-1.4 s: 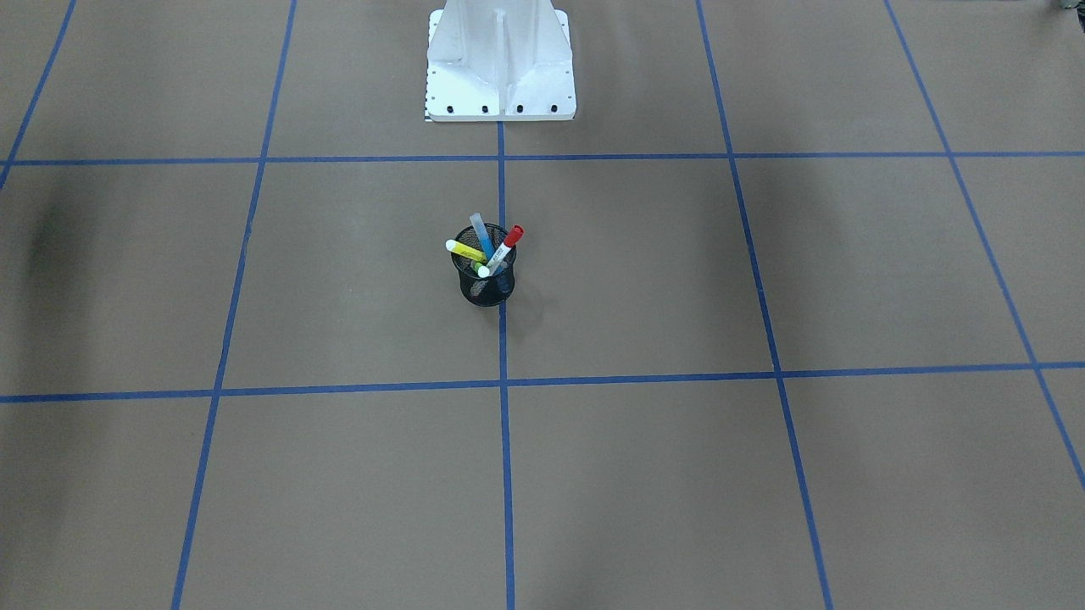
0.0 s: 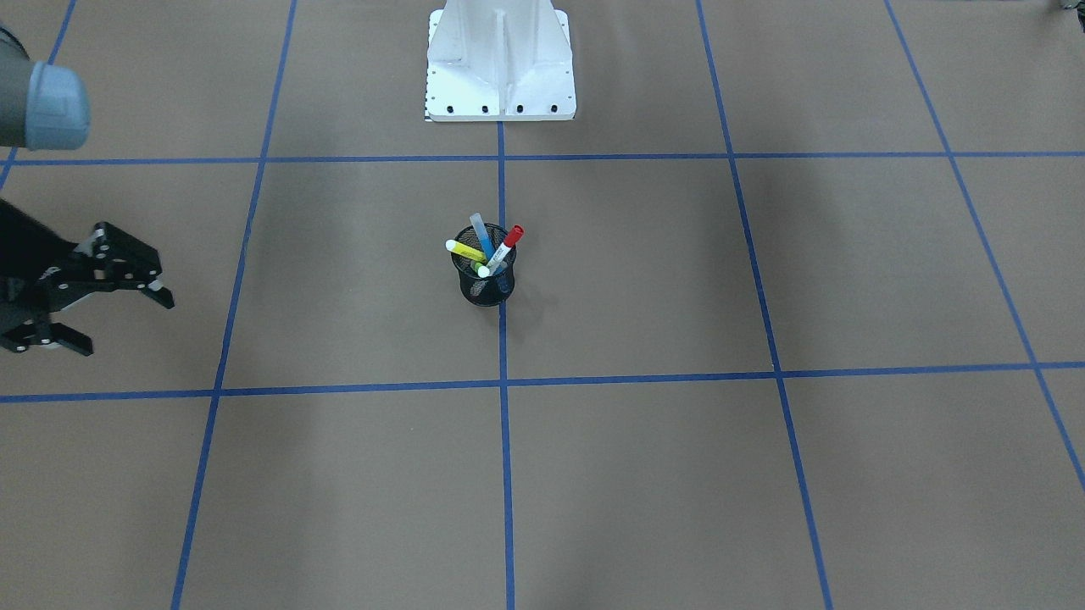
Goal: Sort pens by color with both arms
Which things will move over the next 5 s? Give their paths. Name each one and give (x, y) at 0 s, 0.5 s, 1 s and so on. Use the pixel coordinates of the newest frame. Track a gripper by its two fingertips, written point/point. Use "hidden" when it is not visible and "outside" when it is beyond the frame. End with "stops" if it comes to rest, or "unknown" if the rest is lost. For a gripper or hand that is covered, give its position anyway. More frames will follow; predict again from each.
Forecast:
robot's right gripper: (171, 303)/(95, 346) (333, 236)/(267, 279) (434, 197)/(370, 231) (490, 187)/(426, 208) (500, 191)/(441, 205) (510, 200)/(461, 211) (515, 198)/(470, 215) (508, 201)/(465, 221) (503, 212)/(465, 230) stops

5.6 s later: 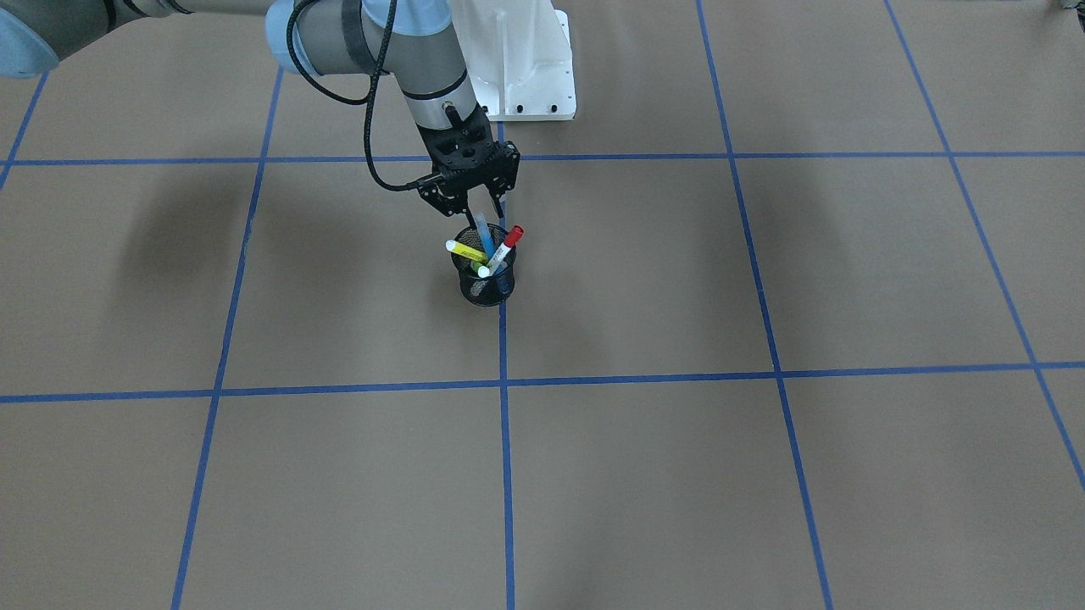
blue marker pen: (488, 252) (490, 252) (491, 252) (488, 243) (484, 234) (468, 239) (445, 252) (434, 305) (437, 379) (442, 411) (448, 423)
robot's left gripper: outside outside outside outside outside outside outside/(1016, 285) (939, 308)/(872, 296) (813, 296)/(750, 284) (763, 287)/(700, 275) (754, 289)/(691, 277)
robot's right gripper: (499, 215)/(474, 226) (495, 217)/(476, 225) (490, 221)/(478, 226) (490, 222)/(480, 226) (484, 208)/(473, 213) (453, 169)/(441, 174) (430, 155)/(417, 160) (431, 259)/(416, 261) (432, 354)/(419, 356) (434, 396)/(421, 398) (452, 387)/(439, 389)

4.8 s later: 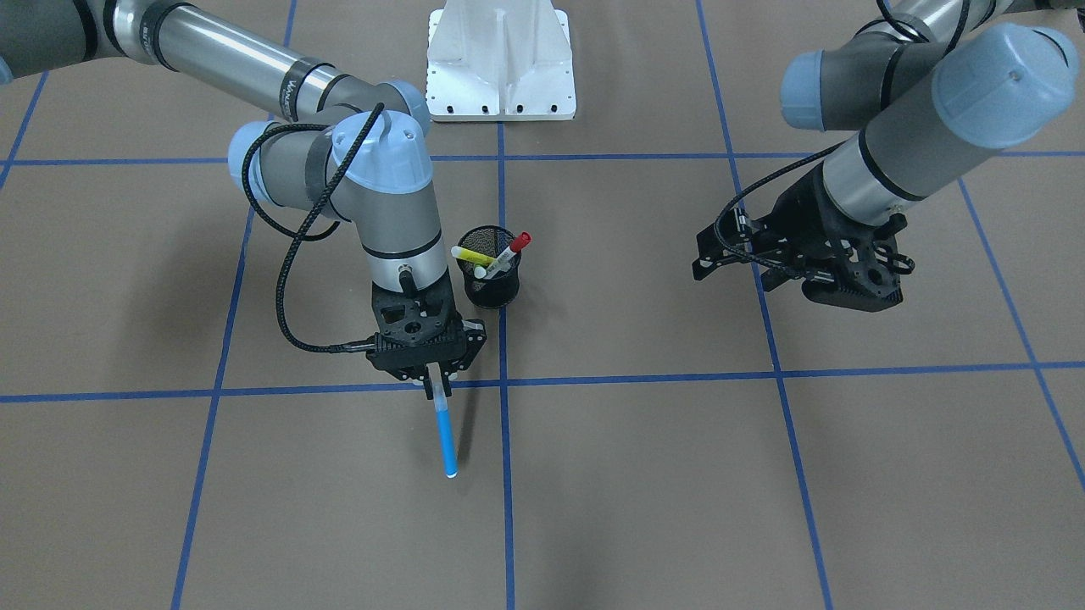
robot's left gripper: (759, 287)/(696, 275) (751, 291)/(687, 280) (715, 290)/(652, 278) (657, 292)/(595, 280) (609, 270)/(552, 253) (559, 249)/(506, 230) (535, 250)/(488, 234) (528, 250)/(494, 238) (523, 248)/(501, 240) (521, 247)/(504, 241) (516, 241)/(504, 236)
robot's right gripper: (445, 393)/(432, 395) (459, 377)/(432, 382) (450, 333)/(387, 347) (389, 293)/(316, 301) (357, 298)/(279, 300) (349, 304)/(269, 306) stops

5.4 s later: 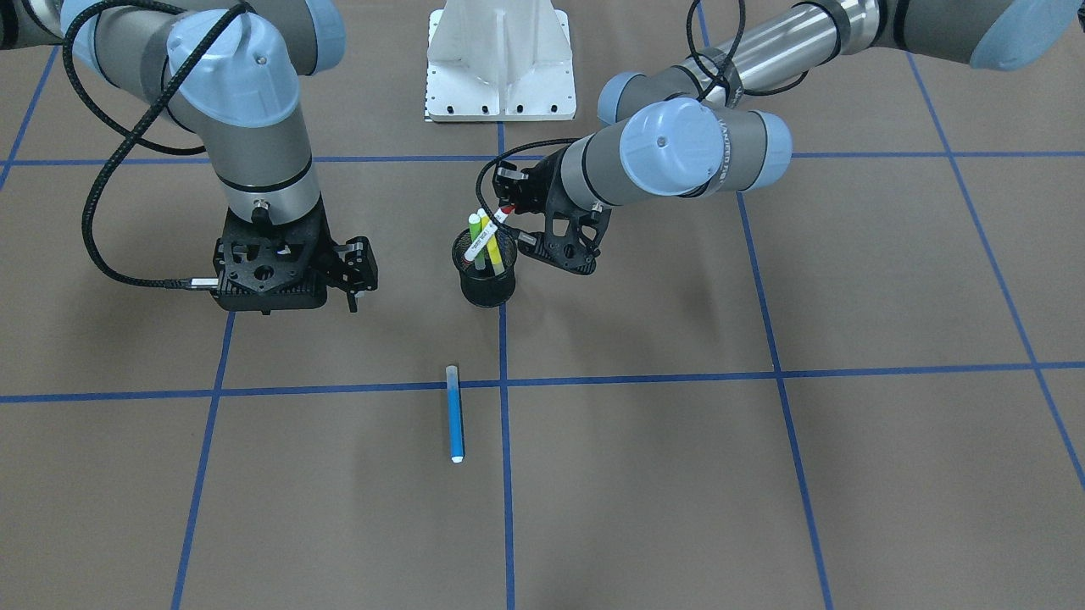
white marker with red cap: (488, 232) (515, 255) (507, 312) (497, 372) (488, 422) (490, 432) (485, 422) (481, 413) stops
green marker pen: (478, 249) (487, 268) stops
robot's left gripper: (513, 207)/(501, 202) (544, 222)/(531, 217) (570, 288)/(556, 285) (526, 352)/(511, 353) (493, 378)/(479, 380) (498, 389)/(483, 391) (498, 386)/(483, 385) (494, 376)/(474, 374) (508, 376)/(470, 372) (599, 393)/(560, 385) (686, 381)/(651, 369)
robot's right gripper: (351, 306)/(272, 309) (352, 306)/(273, 309) (352, 306)/(273, 309) (353, 305)/(274, 309) (353, 305)/(274, 308) (353, 305)/(274, 308) (353, 305)/(274, 308) (353, 305)/(275, 308) (355, 305)/(276, 308) (383, 316)/(306, 317) (458, 292)/(388, 304)

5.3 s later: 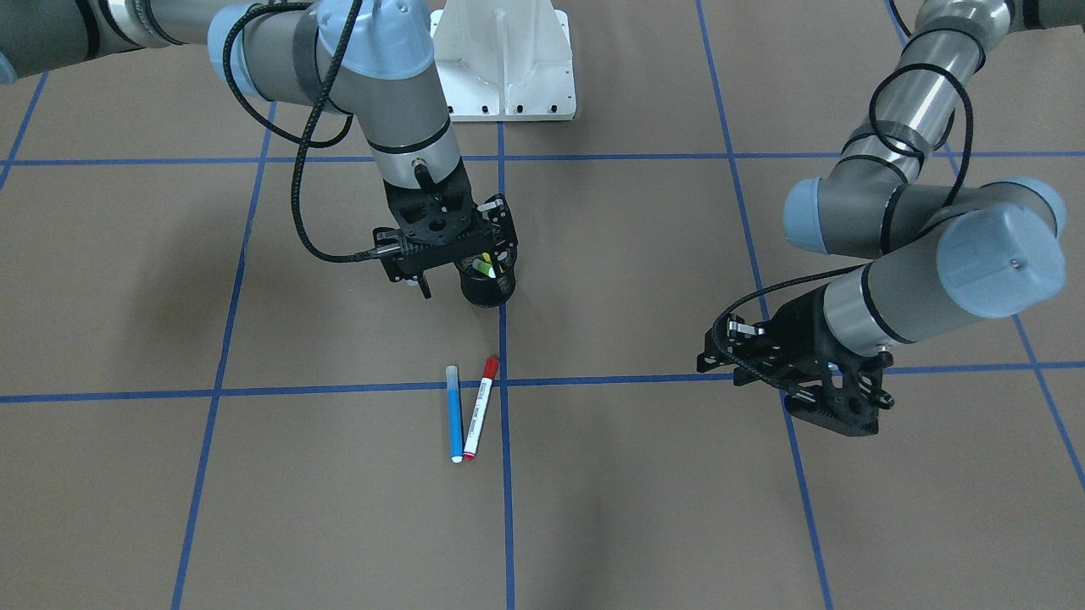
robot's left gripper: (731, 379)/(697, 366) (776, 369)/(743, 355) (784, 368)/(751, 353) stops
robot's right gripper: (494, 274)/(430, 293) (515, 266)/(457, 288) (530, 279)/(478, 299) (525, 281)/(480, 299) (505, 277)/(462, 294) (507, 271)/(466, 287) (507, 272)/(472, 285) (503, 275)/(478, 285) stops

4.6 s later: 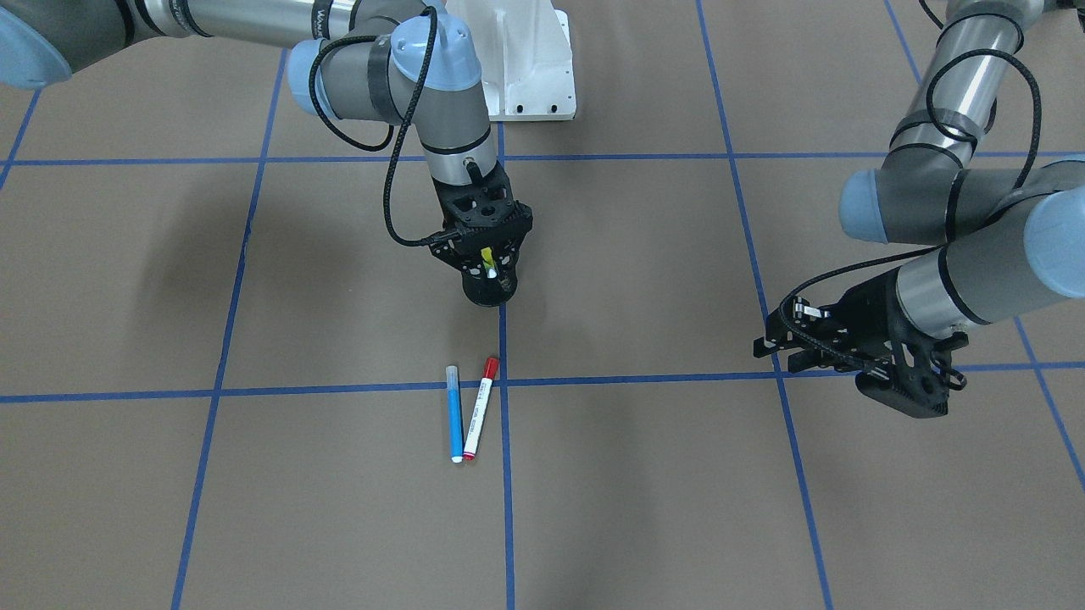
green marker pen: (490, 271) (490, 261) (490, 252) (485, 251) (524, 310) hidden hidden hidden hidden hidden (509, 403)
robot's left gripper: (785, 366)/(753, 351) (783, 366)/(751, 352) (781, 366)/(749, 351) (778, 366)/(747, 352) (778, 366)/(746, 352) (776, 365)/(745, 351) (775, 365)/(743, 351) (769, 363)/(737, 349) (766, 362)/(734, 348) (763, 361)/(731, 347) (737, 342)/(704, 331)
robot's right gripper: (499, 277)/(485, 282) (497, 276)/(486, 280) (497, 254)/(484, 258) (494, 261)/(479, 265) (532, 322)/(517, 324) (522, 367)/(507, 368) (515, 372)/(501, 373) (527, 377)/(514, 378) (537, 379)/(523, 380) (543, 379)/(517, 381) (523, 373)/(470, 383)

